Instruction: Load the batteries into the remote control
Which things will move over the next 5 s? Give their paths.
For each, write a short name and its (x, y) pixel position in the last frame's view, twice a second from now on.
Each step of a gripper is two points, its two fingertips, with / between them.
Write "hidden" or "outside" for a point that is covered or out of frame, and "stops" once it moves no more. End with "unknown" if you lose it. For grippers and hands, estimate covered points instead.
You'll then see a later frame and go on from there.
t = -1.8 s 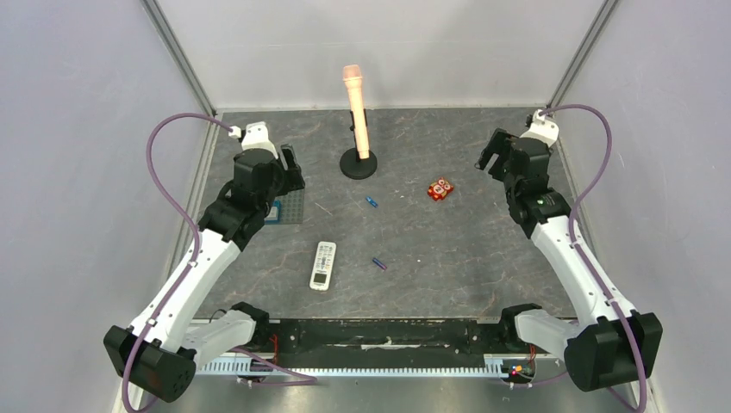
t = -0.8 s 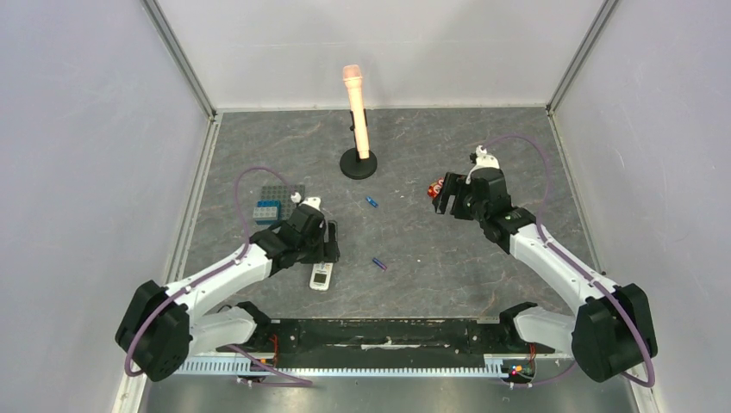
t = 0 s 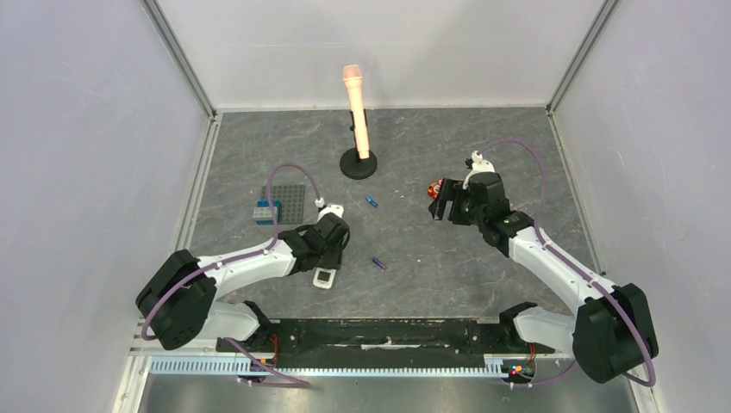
white remote control: (328, 265) (363, 256) (372, 253) (372, 247) (369, 233) (368, 224) (368, 222) (368, 222) (373, 239) (376, 248) (373, 242)
robot's left gripper: (326, 257)/(337, 259) (364, 245)/(375, 253) (380, 240)/(390, 251) (374, 230)/(389, 247) (359, 206)/(375, 229) (359, 215)/(369, 236) (362, 213)/(367, 224) (363, 222)/(366, 225) (376, 248)/(379, 251) stops
robot's right gripper: (430, 207)/(456, 210) (398, 227)/(416, 223) (382, 238)/(397, 236) (381, 233)/(384, 234) (375, 219)/(378, 223) (377, 213)/(380, 219) (377, 213)/(380, 219) (374, 202)/(386, 228) (392, 215)/(397, 213) (389, 233)/(391, 213) (385, 242)/(385, 237)

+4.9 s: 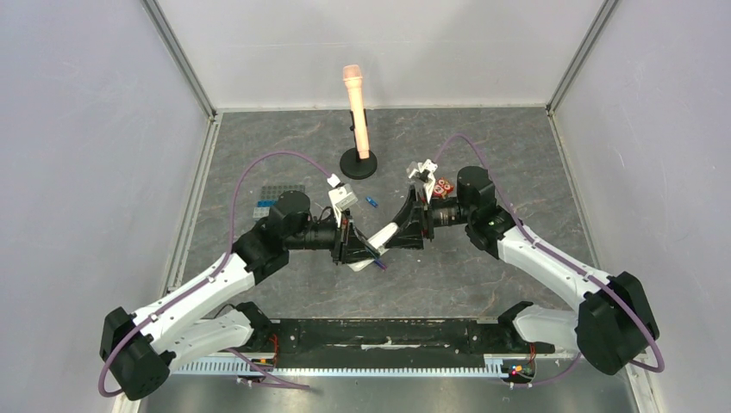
white remote control: (375, 246) (368, 221) (363, 201) (362, 201) (361, 202) (362, 203) (362, 202) (358, 204) (363, 222) (370, 240) (369, 243)
white battery cover: (387, 235) (382, 215) (378, 199) (378, 199) (377, 199) (378, 199) (378, 198) (374, 199) (377, 221) (383, 241) (383, 243)
robot's left gripper: (377, 250)/(379, 252) (360, 216)/(372, 233) (358, 201)/(364, 211) (354, 201)/(358, 207) (352, 202)/(357, 210) (354, 203)/(358, 208) (352, 202)/(355, 207) (351, 202)/(353, 204) (358, 212)/(362, 211) (367, 238)/(371, 236) (364, 240)/(368, 238)
robot's right gripper: (385, 244)/(384, 232) (381, 217)/(381, 213) (378, 201)/(377, 198) (379, 201)/(377, 198) (377, 200)/(376, 198) (378, 200)/(376, 197) (378, 201)/(376, 199) (378, 200)/(378, 192) (390, 199)/(405, 197) (399, 237)/(410, 238) (391, 237)/(396, 238)

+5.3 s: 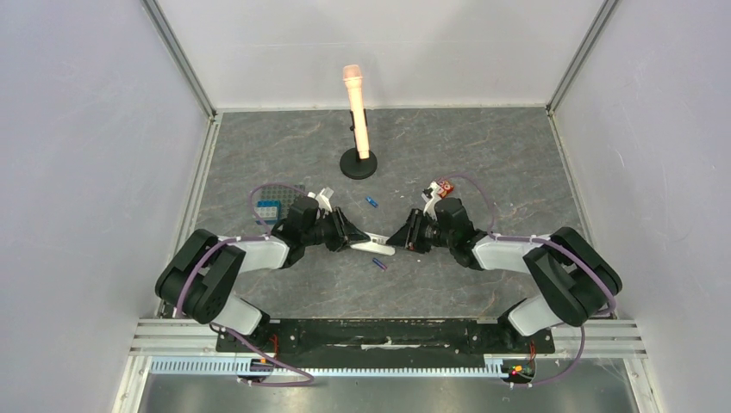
white remote control: (370, 243) (370, 243) (370, 243) (369, 242) (367, 242) (363, 238) (361, 235) (361, 234) (359, 236) (364, 243) (378, 259)
white battery cover: (383, 242) (383, 242) (383, 242) (382, 241) (381, 241) (377, 234) (380, 229) (399, 231) (423, 236) (423, 236) hidden
robot's left gripper: (365, 240)/(368, 238) (364, 241)/(368, 238) (364, 241)/(367, 239) (364, 239)/(367, 237) (363, 238)/(366, 236) (358, 235)/(361, 233) (356, 232)/(360, 230) (356, 232)/(360, 231) (353, 233)/(357, 232) (358, 239)/(361, 240) (373, 256)/(374, 259)
robot's right gripper: (387, 242)/(392, 243) (386, 240)/(392, 242) (386, 240)/(391, 241) (384, 240)/(388, 242) (383, 239)/(386, 242) (380, 234)/(383, 236) (375, 214)/(380, 214) (382, 215)/(394, 215) (376, 230)/(391, 222) (380, 239)/(393, 222) (385, 267)/(388, 245)

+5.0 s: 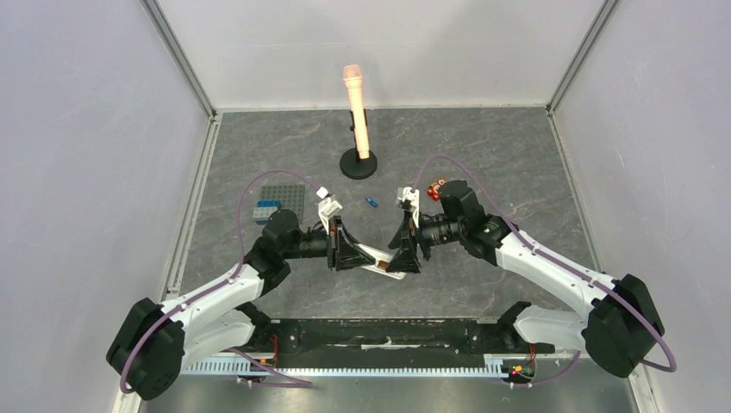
white remote control: (379, 260) (376, 256) (369, 229) (366, 216) (356, 214) (330, 213) (306, 222) (305, 224) (306, 224) (328, 230) (342, 229)
robot's left gripper: (374, 255)/(374, 259) (373, 250)/(375, 255) (369, 215)/(371, 221) (367, 203)/(369, 209) (365, 203)/(365, 204) (317, 197)/(320, 196) (302, 207)/(305, 206) (300, 209)/(304, 208) (300, 209)/(303, 208) (328, 215)/(331, 215) (356, 213)/(358, 212)
robot's right gripper: (386, 269)/(388, 247) (386, 278)/(386, 272) (370, 254)/(370, 250) (365, 243)/(364, 240) (364, 245)/(363, 240) (369, 236)/(382, 226) (368, 259)/(379, 250) (374, 262)/(381, 254) (376, 260)/(377, 259) (372, 229)/(373, 228) (369, 217)/(371, 216)

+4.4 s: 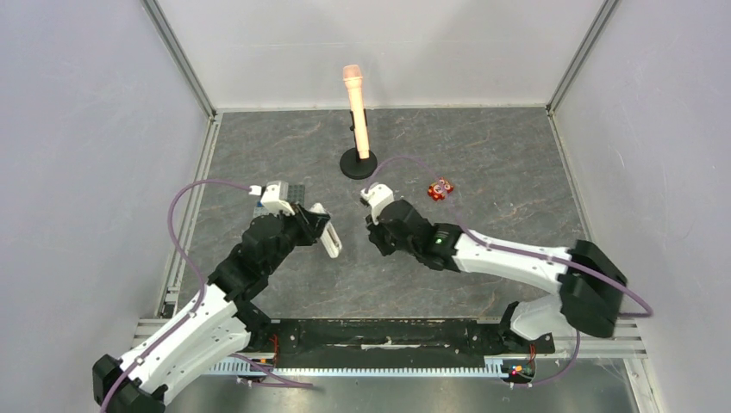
white remote control: (327, 230) (340, 230) (354, 229) (362, 229) (362, 231) (362, 233) (361, 234) (358, 232) (358, 229) (357, 224) (356, 222)
robot's left gripper: (323, 215)/(326, 214) (355, 214)/(357, 214) (359, 209)/(360, 209) (359, 214)/(360, 213) (358, 215)/(360, 214) (357, 216)/(359, 215) (357, 217)/(358, 216) (357, 215)/(358, 214) (354, 212)/(356, 212) (353, 206)/(355, 205) (353, 205)/(355, 205)
robot's right gripper: (372, 236)/(373, 234) (370, 215)/(371, 214) (369, 222)/(370, 221) (366, 226)/(367, 224) (365, 228)/(366, 227) (365, 231)/(366, 230) (362, 234)/(366, 230) (359, 240)/(373, 227) (364, 226)/(383, 222) (363, 223)/(371, 233) (359, 219)/(362, 235)

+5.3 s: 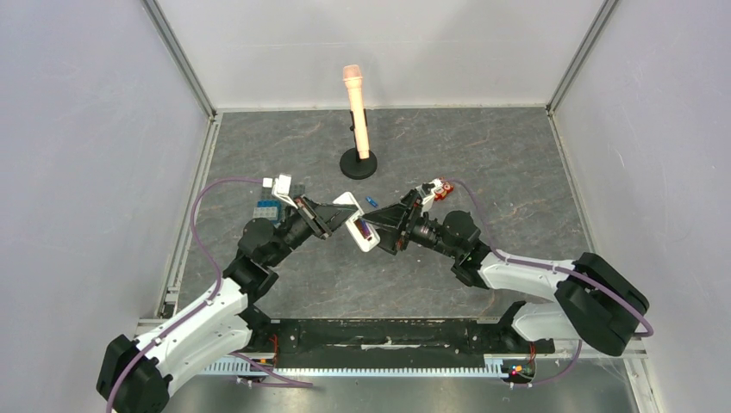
white remote control: (356, 221) (360, 222) (360, 221) (354, 223) (336, 222) (326, 223) (324, 222) (323, 221) (332, 223) (352, 224) (382, 217)
blue and purple battery: (364, 228) (368, 230) (368, 229) (361, 230) (343, 228) (333, 228) (332, 228) (331, 227) (340, 230) (359, 231) (386, 223)
blue battery: (371, 202) (371, 202) (371, 202) (371, 202) (371, 202) hidden hidden hidden hidden (397, 200) (400, 212)
robot's left gripper: (353, 205)/(355, 205) (357, 206)/(358, 207) (356, 205)/(358, 206) (351, 206)/(353, 206) (325, 205)/(328, 204) (320, 208)/(323, 207) (319, 207)/(322, 207) (318, 207)/(321, 206) (325, 207)/(328, 206) (348, 210)/(350, 211) (381, 204)/(382, 204)
robot's right gripper: (362, 218)/(362, 234) (361, 220)/(360, 234) (362, 223)/(360, 233) (364, 219)/(362, 235) (369, 218)/(386, 222) (373, 218)/(393, 208) (367, 202)/(378, 196) (371, 200)/(373, 198) (386, 212)/(387, 211) (396, 203)/(397, 202) (401, 213)/(403, 212)

